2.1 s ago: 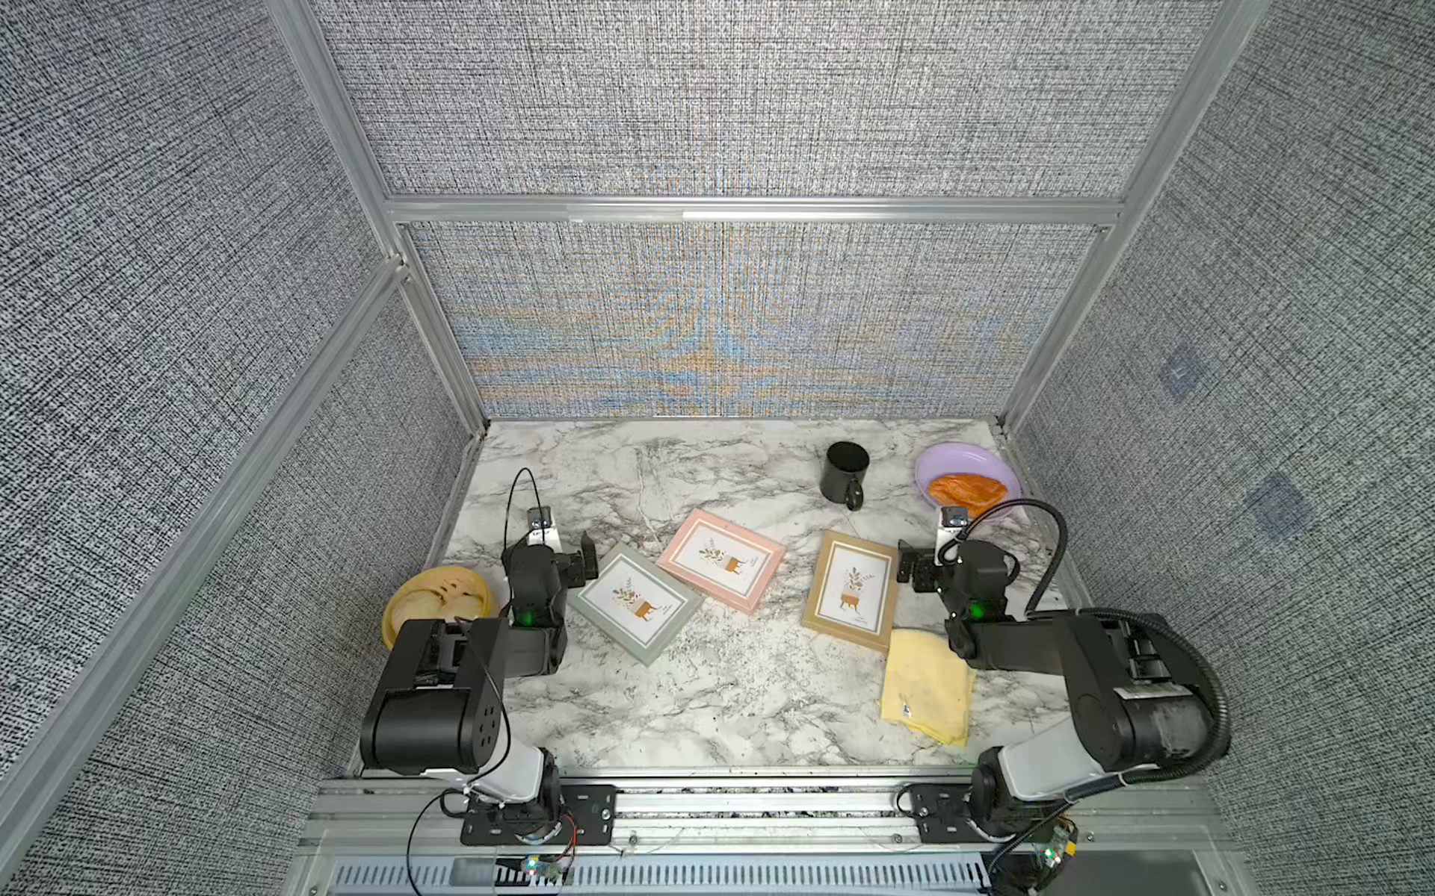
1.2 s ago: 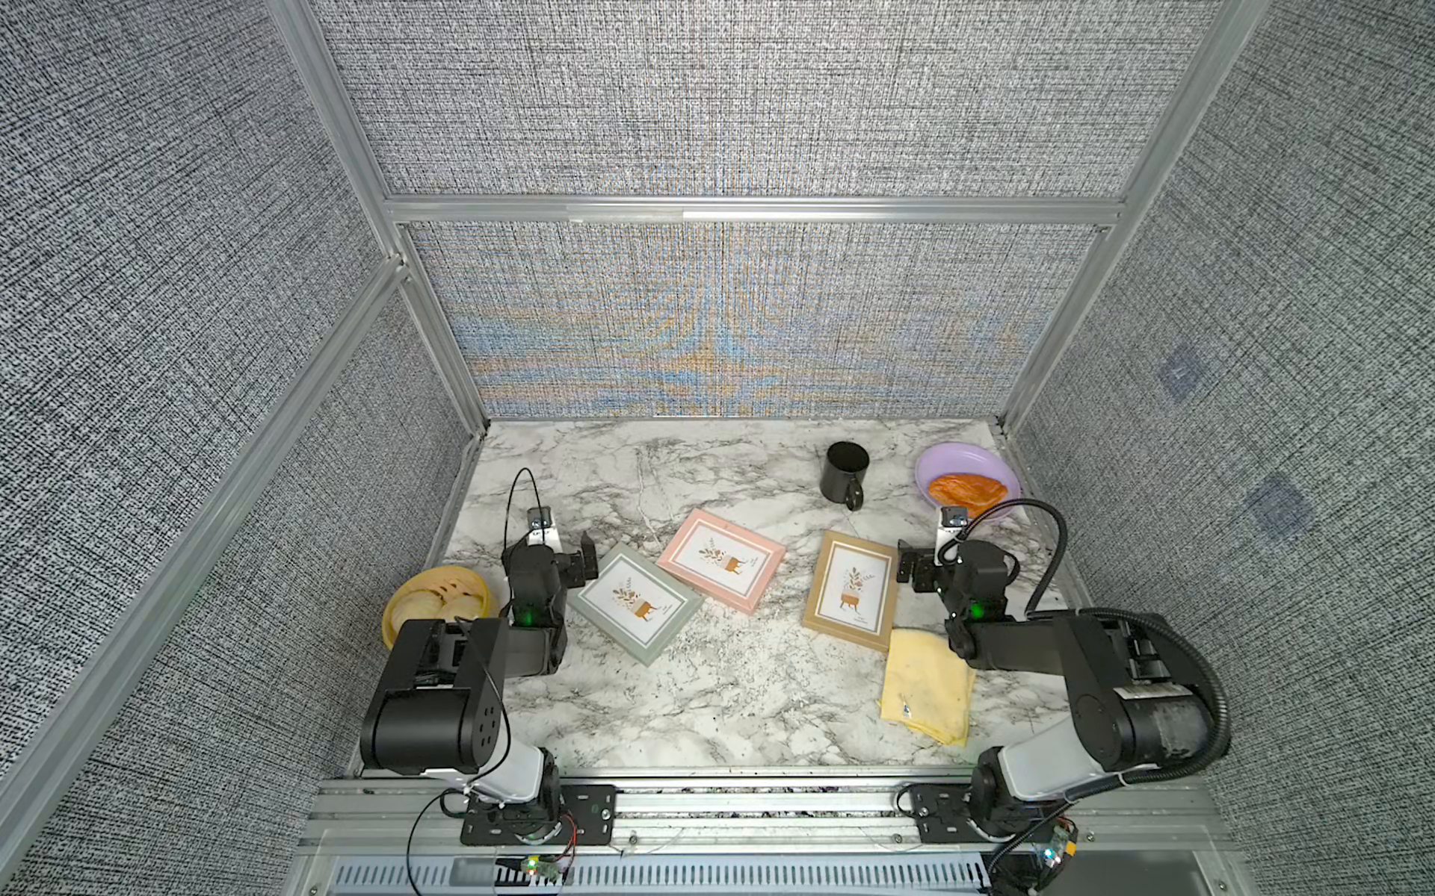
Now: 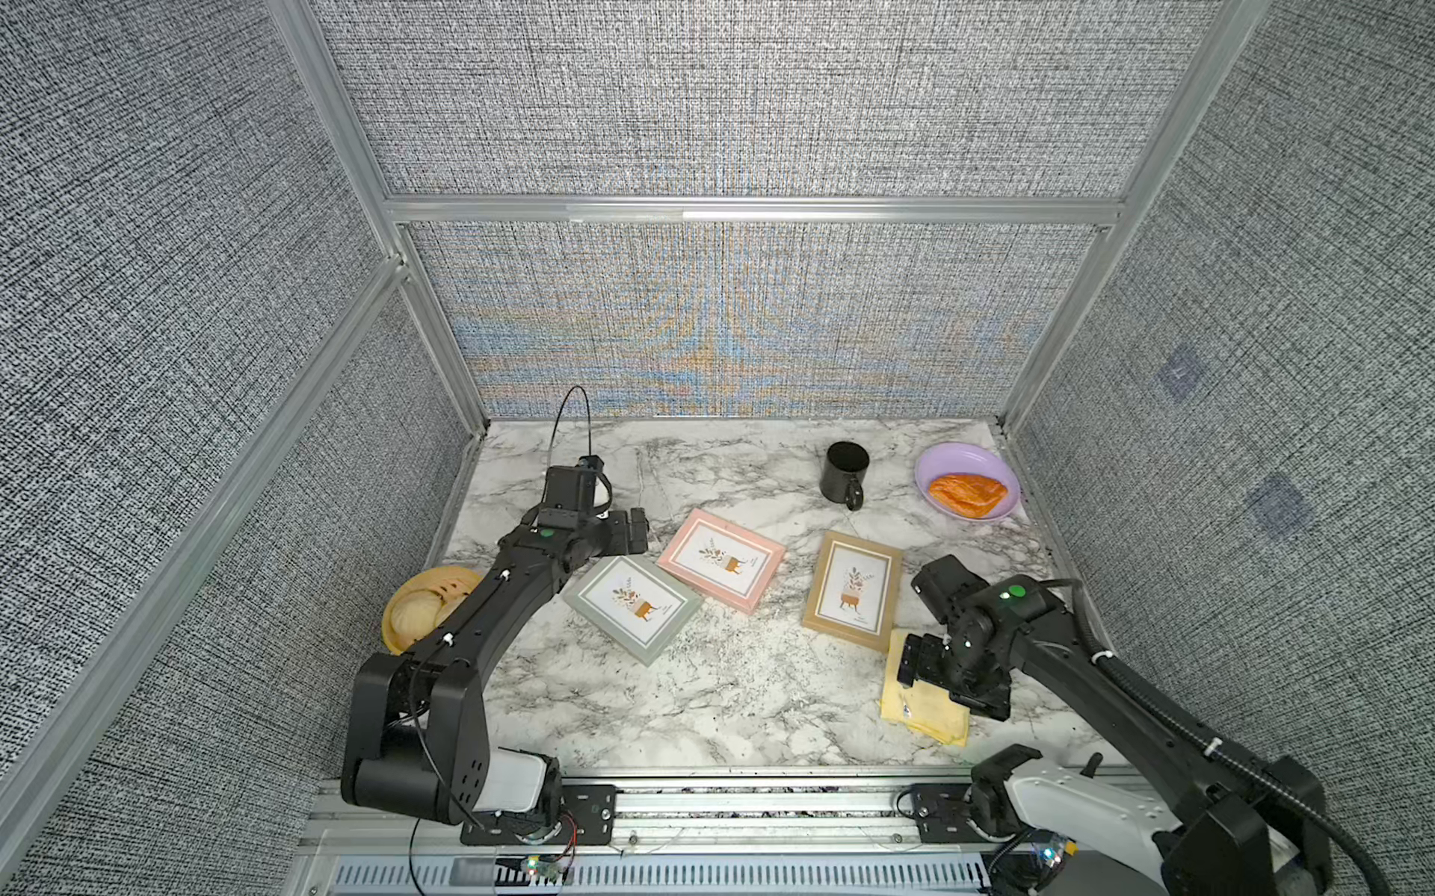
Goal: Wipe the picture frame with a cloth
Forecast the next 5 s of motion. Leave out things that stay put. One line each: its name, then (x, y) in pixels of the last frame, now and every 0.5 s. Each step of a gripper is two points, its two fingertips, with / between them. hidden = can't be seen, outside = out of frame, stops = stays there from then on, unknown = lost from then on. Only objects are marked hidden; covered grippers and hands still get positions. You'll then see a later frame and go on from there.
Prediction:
yellow cloth: (926, 685) (927, 688) (929, 697) (917, 685) (882, 641) (852, 603) (842, 595) (838, 593) (833, 591) (830, 592) (822, 597)
grey-green picture frame: (632, 603) (632, 603) (632, 603) (632, 603) (632, 603) (633, 603) (633, 607) (628, 618) (628, 618) (638, 625) (653, 635)
robot's left gripper: (591, 528)/(644, 524) (604, 536)/(657, 533) (603, 540)/(655, 538) (601, 542)/(654, 540) (602, 568)/(645, 562) (590, 629)/(628, 616) (605, 617)/(637, 605) (589, 625)/(625, 610) (584, 650)/(619, 628) (598, 655)/(616, 643) (613, 663)/(624, 658)
robot's right gripper: (907, 684)/(969, 708) (897, 658)/(955, 685) (911, 680)/(959, 707) (934, 678)/(937, 680) (906, 628)/(909, 629) (852, 592)/(855, 593) (846, 588)/(849, 589) (840, 588)/(843, 589) (836, 587)/(839, 587) stops

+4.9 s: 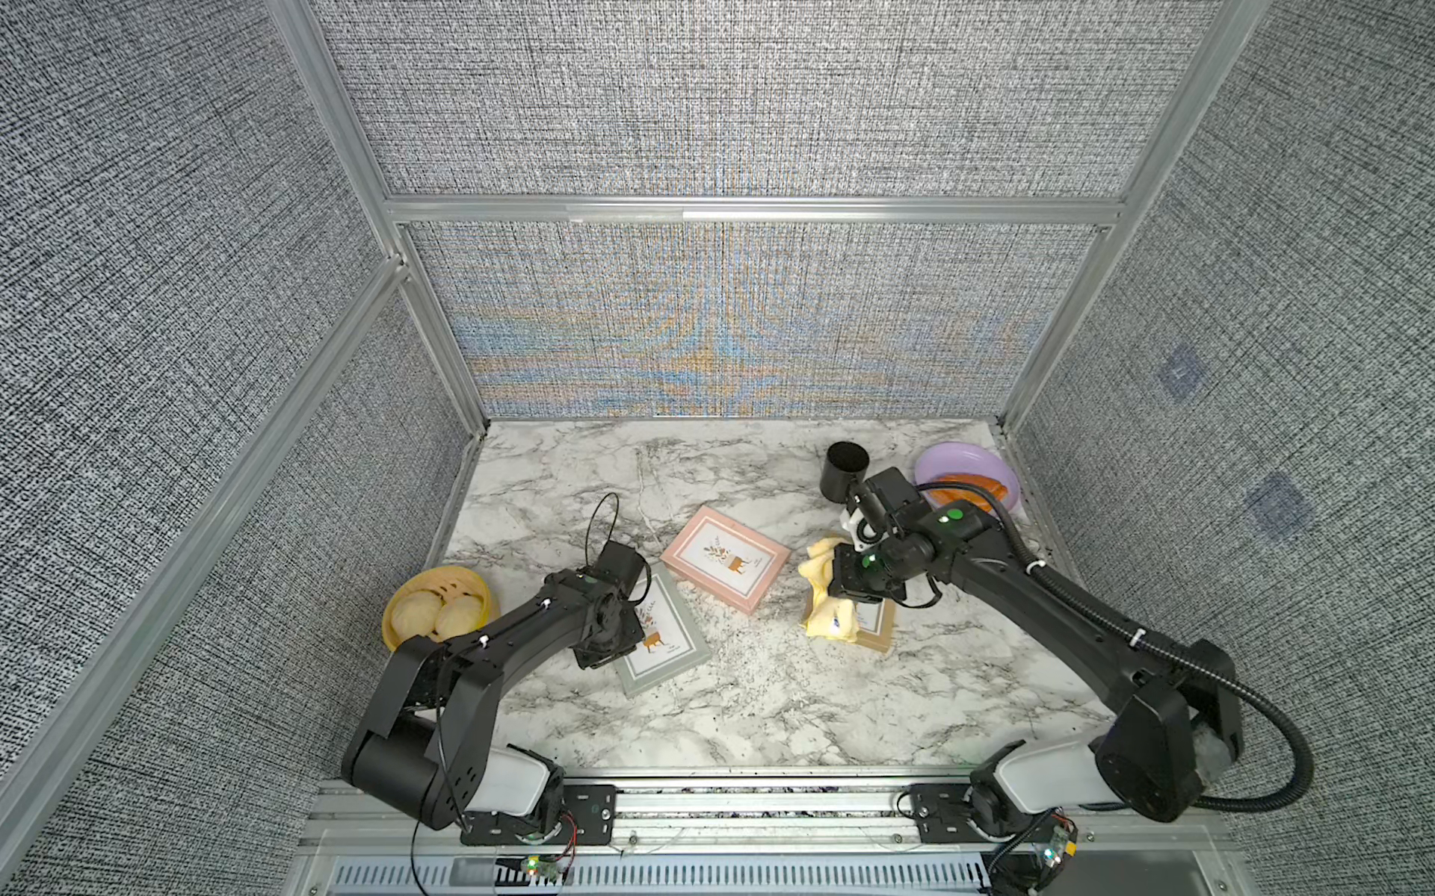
yellow cloth: (827, 594) (784, 617) (744, 634) (707, 636) (694, 640) (694, 645) (715, 645) (702, 649) (713, 637) stops
grey-green picture frame: (648, 632) (685, 656) (704, 688) (702, 688) (701, 688) (701, 687) (706, 684) stops
robot's left gripper: (611, 660)/(621, 655) (641, 676)/(653, 675) (645, 700)/(679, 701) (625, 695)/(663, 689) (651, 681)/(674, 677) stops
robot's right gripper: (831, 591)/(833, 591) (787, 617)/(789, 617) (744, 632)/(747, 633) (709, 631)/(711, 631) (694, 629)/(696, 629) (675, 637)/(677, 638) (727, 635)/(729, 635) (689, 629)/(691, 629) (729, 621)/(731, 621) (684, 621)/(687, 621) (727, 620)/(729, 620)

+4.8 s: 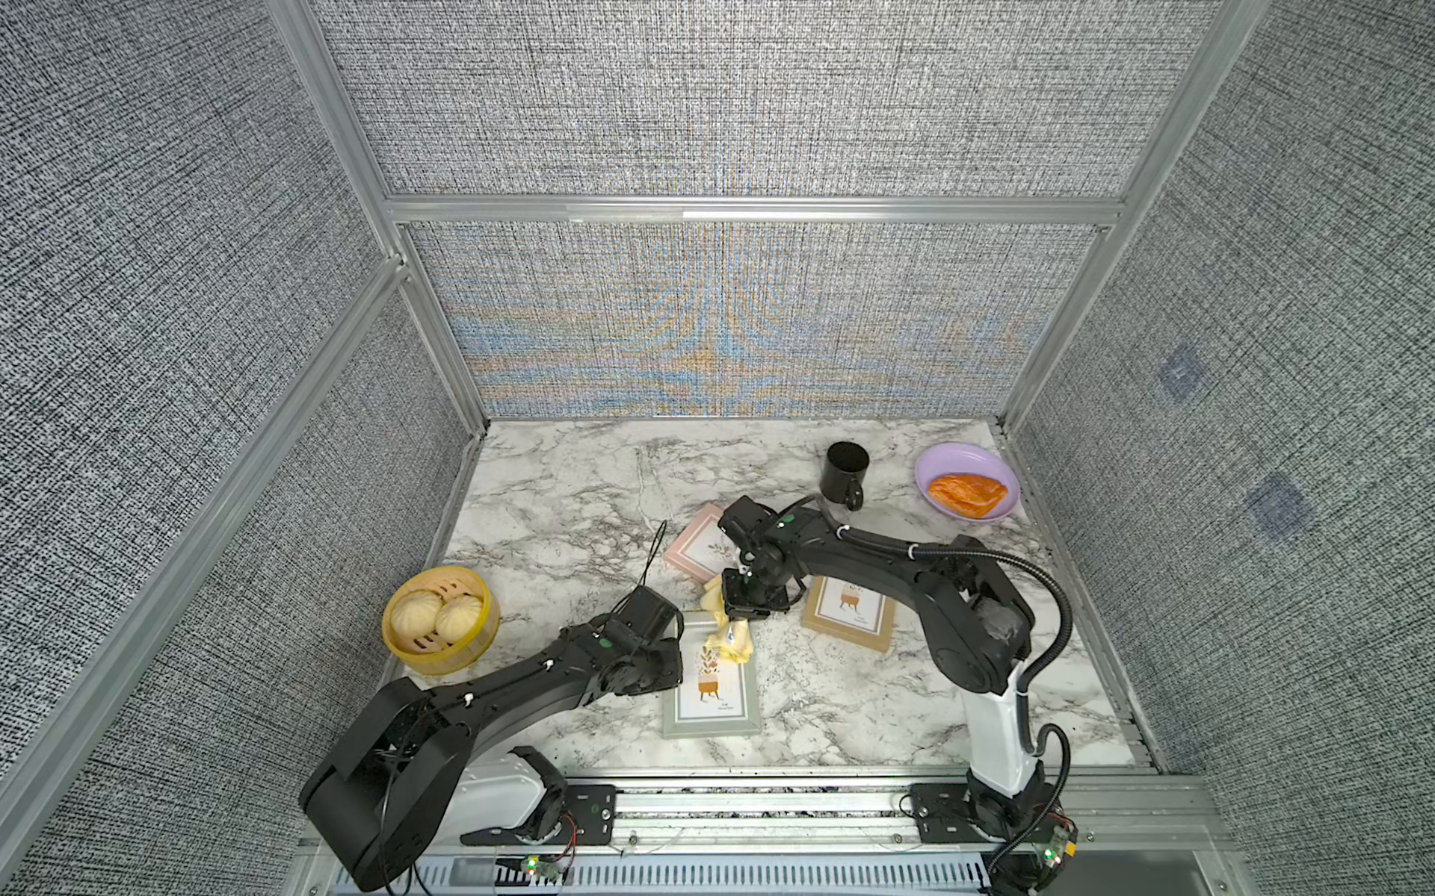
yellow cloth: (726, 627) (707, 642) (722, 645) (751, 685) (753, 699) (742, 676) (743, 667) (742, 669) (753, 688) (765, 708) (762, 721)
robot's right gripper: (734, 619)/(736, 619) (696, 630)/(698, 630) (733, 625)/(735, 625) (758, 697)/(761, 696) (747, 647)/(749, 646) (742, 666)/(744, 665) (744, 680)/(747, 679) (739, 640)/(742, 639) (747, 696)/(750, 695) (745, 628)/(747, 627) (760, 707)/(762, 707)

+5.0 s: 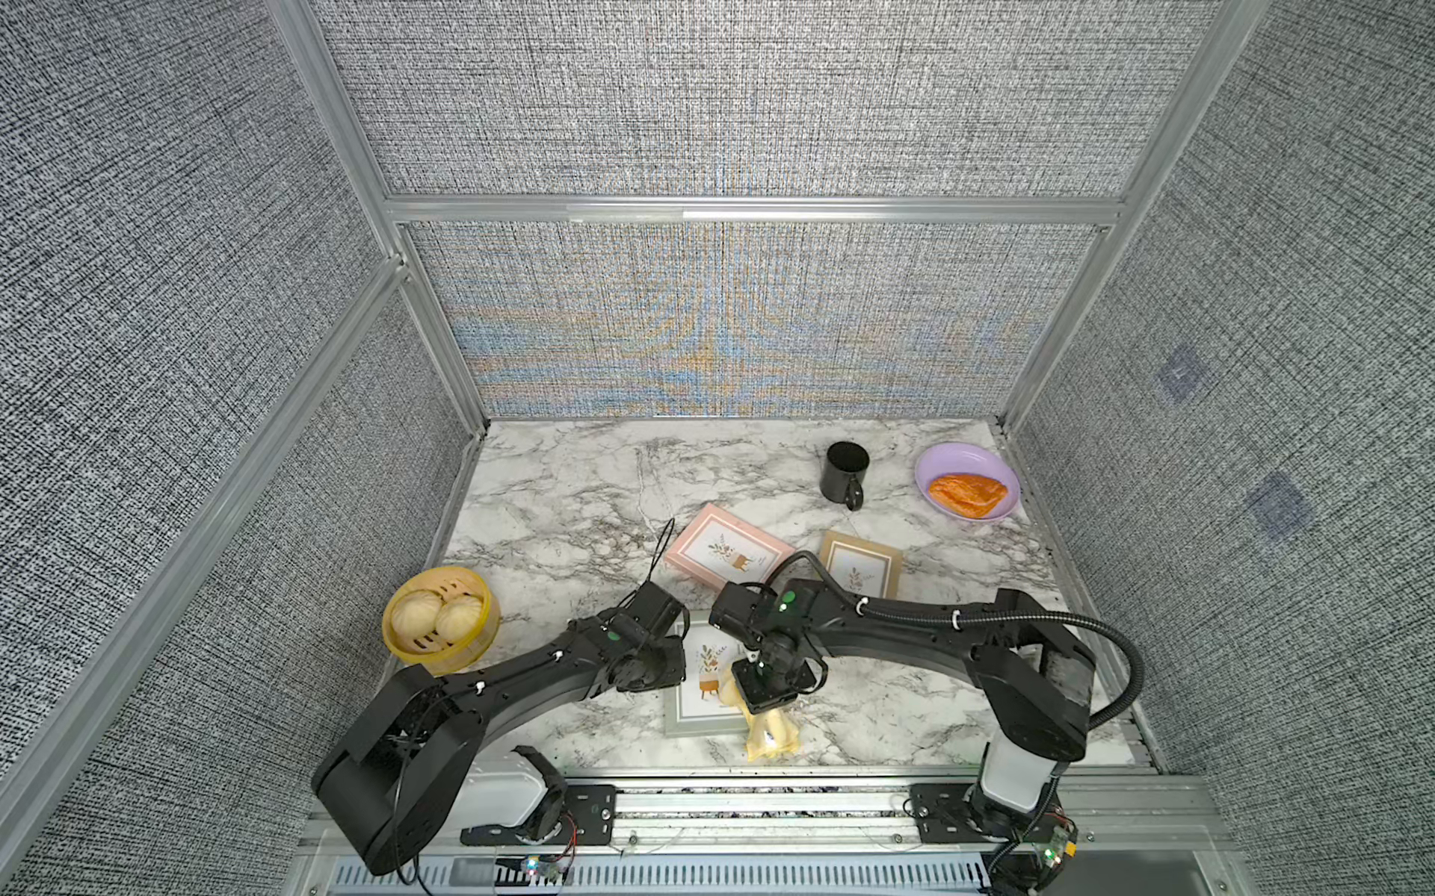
yellow cloth: (762, 721) (758, 726) (747, 718) (733, 724) (744, 728) (761, 727) (770, 728) (743, 735) (762, 714) (758, 692) (745, 673)
grey-green picture frame: (711, 676) (713, 676) (724, 673) (731, 672) stops
robot's left gripper: (664, 683)/(677, 681) (665, 683)/(678, 680) (668, 682)/(681, 679) (690, 681)/(702, 677) stops
robot's right gripper: (760, 707)/(762, 707) (756, 709)/(759, 709) (719, 711)/(722, 711) (750, 709)/(752, 709) (735, 715)/(737, 715) (728, 718)/(731, 718) (761, 719)/(764, 719) (732, 719)/(735, 719) (773, 697)/(775, 697) (733, 680)/(735, 680) (758, 660)/(761, 660)

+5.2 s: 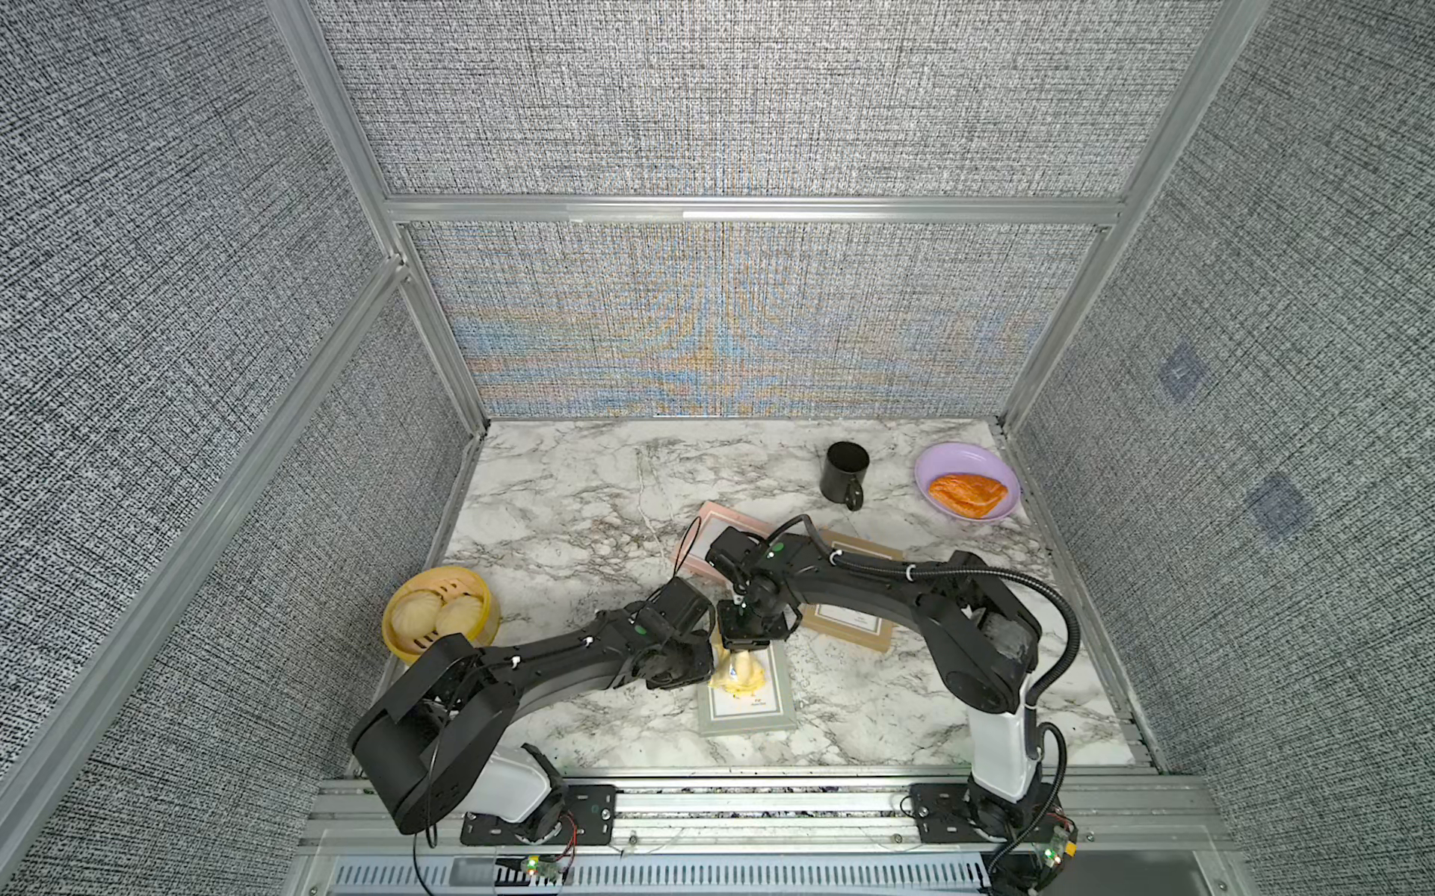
yellow cloth: (740, 665) (756, 656) (733, 690) (760, 697) (756, 717) (767, 710) (760, 715) (751, 717) (733, 719) (765, 714) (778, 681)
robot's right gripper: (733, 649)/(736, 649) (763, 646)/(765, 646) (726, 675)/(729, 674) (765, 690)/(768, 689) (750, 711)/(753, 711) (770, 700)/(773, 699) (754, 709)/(757, 709) (742, 711)/(745, 710) (724, 712)/(727, 712) (767, 704)/(769, 704) (776, 672)/(779, 672)

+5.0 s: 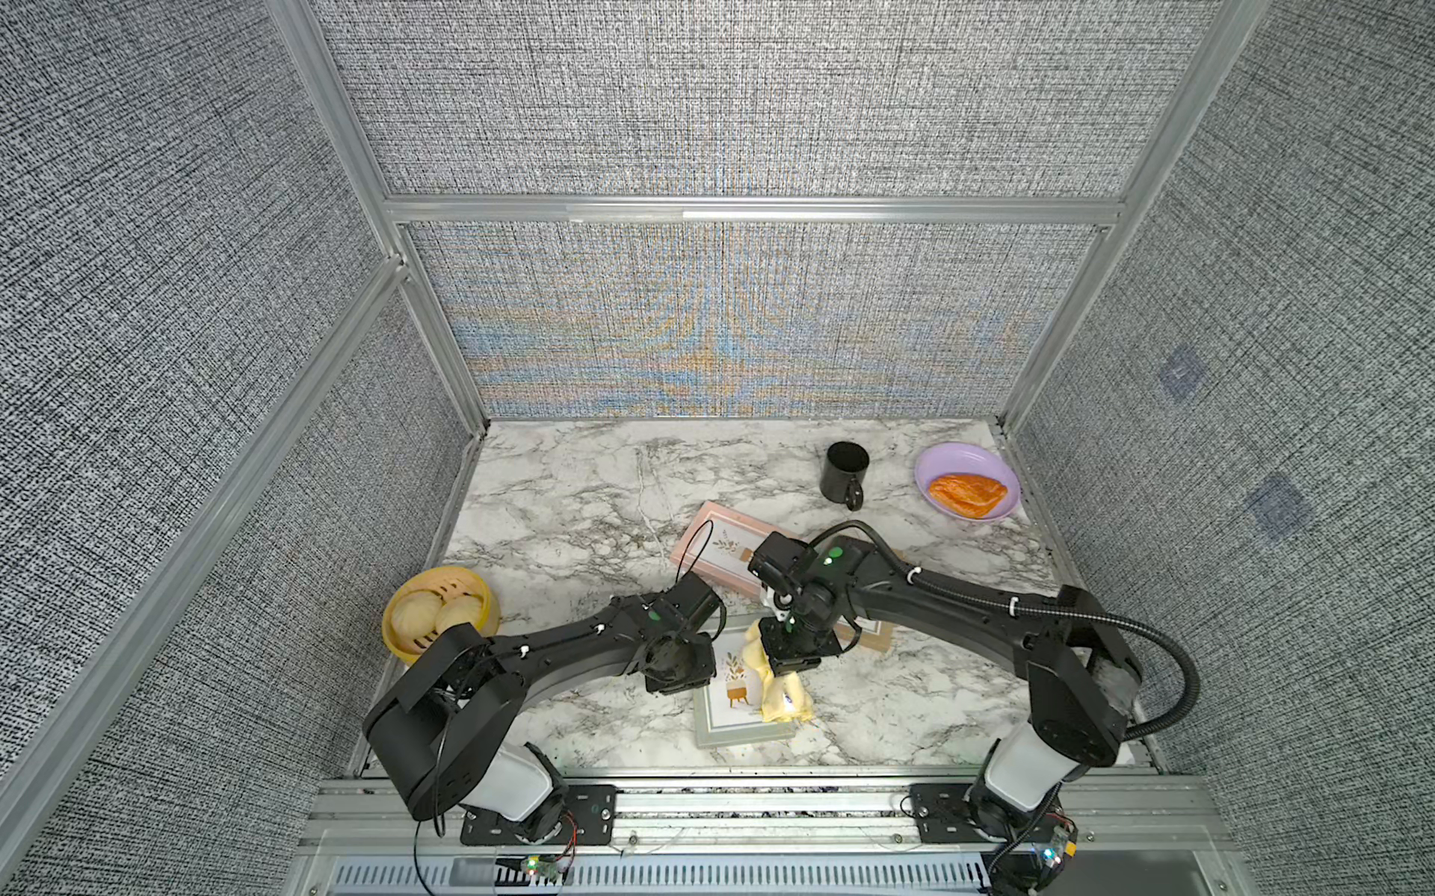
yellow cloth: (778, 681) (767, 673) (761, 658) (755, 639) (754, 636) (751, 629) (749, 624) (749, 621) (749, 622) (747, 623) (731, 623)
robot's left gripper: (691, 683)/(704, 680) (669, 692)/(695, 687) (667, 659)/(725, 645) (685, 628)/(737, 606) (707, 611)/(753, 586) (718, 615)/(759, 586) (738, 609)/(767, 580) (744, 601)/(762, 579) (741, 607)/(758, 585) (752, 586)/(753, 584) (714, 595)/(716, 593)
robot's right gripper: (776, 672)/(779, 672) (767, 670)/(770, 670) (761, 656)/(763, 656) (742, 644)/(744, 645) (742, 630)/(744, 632) (739, 617)/(741, 619) (735, 610)/(738, 615) (737, 606)/(741, 611) (737, 604)/(739, 610) (736, 601)/(739, 607) (753, 591)/(772, 599)

